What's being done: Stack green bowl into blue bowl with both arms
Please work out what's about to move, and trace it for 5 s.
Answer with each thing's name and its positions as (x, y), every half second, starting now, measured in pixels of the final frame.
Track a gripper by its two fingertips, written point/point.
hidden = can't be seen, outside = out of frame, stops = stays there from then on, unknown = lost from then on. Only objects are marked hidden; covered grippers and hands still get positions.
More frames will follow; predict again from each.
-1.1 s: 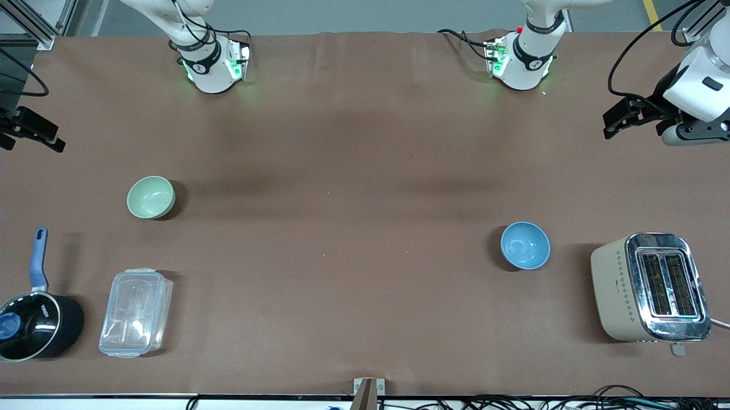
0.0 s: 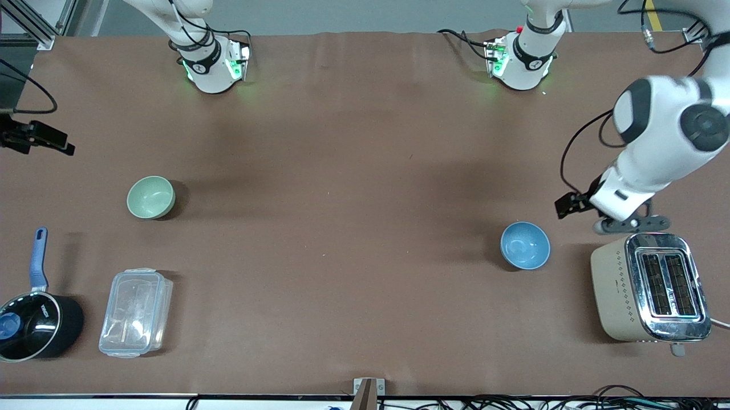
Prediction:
green bowl: (151, 197) (151, 197) (151, 197) (151, 197) (149, 197) (138, 191) (202, 191) (279, 198) (319, 203) (344, 208) (348, 212)
blue bowl: (525, 246) (525, 246) (522, 246) (497, 250) (417, 233) (359, 217) (349, 214) stops
robot's left gripper: (561, 215)/(598, 213) (534, 244)/(565, 242) (536, 250)/(543, 249) (520, 252)/(522, 252) (436, 231)/(438, 231) (377, 212)/(379, 211) (366, 210)/(368, 209) (373, 236)/(389, 229) (465, 265)/(494, 246) (556, 242)/(594, 225) (604, 202)/(650, 192)
robot's right gripper: (31, 150)/(72, 151) (90, 182)/(122, 181) (102, 185)/(129, 185) (135, 188)/(153, 187) (135, 198)/(138, 198) (121, 194)/(122, 194) (182, 201)/(184, 201) (268, 196)/(269, 196) (304, 196)/(305, 197) (324, 205)/(325, 206) (328, 205)/(329, 206)

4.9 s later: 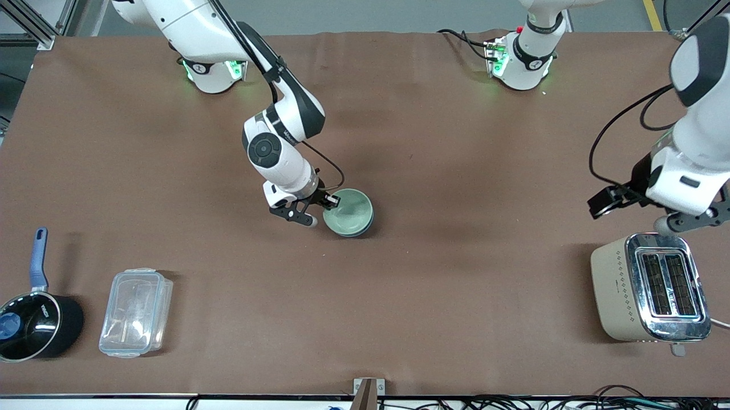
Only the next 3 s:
robot's left gripper: (595, 214)/(639, 202) (627, 169)/(676, 166) (623, 153)/(672, 153) (622, 155)/(671, 154) (619, 157)/(668, 156) stops
robot's right gripper: (328, 206)/(329, 207) (325, 202)/(330, 204) (310, 202)/(331, 209) (185, 221)/(216, 230) (41, 182)/(78, 187) outside/(39, 159) (6, 149)/(56, 152)

